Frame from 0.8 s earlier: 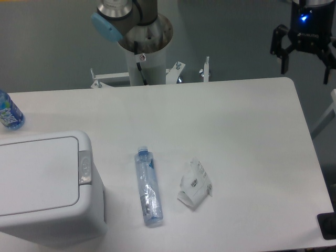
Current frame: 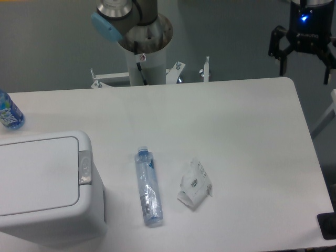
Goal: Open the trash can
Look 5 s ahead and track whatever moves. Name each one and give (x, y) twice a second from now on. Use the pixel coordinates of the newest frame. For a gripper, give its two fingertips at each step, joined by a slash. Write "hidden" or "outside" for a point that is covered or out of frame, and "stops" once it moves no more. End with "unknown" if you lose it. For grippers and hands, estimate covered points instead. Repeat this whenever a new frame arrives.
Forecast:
gripper: (325, 80)/(283, 73) (313, 96)/(268, 92) (262, 125)/(219, 125) (199, 152)/(157, 151) (160, 166)/(120, 161) (142, 171)/(102, 165) (133, 171)/(93, 164) (128, 175)/(88, 168) (126, 176)/(86, 168) stops

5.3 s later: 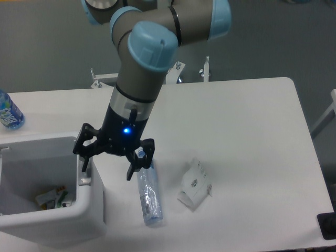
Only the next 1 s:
gripper: (126, 177)/(85, 169) (180, 170)/(136, 166) (249, 151)/(204, 153)

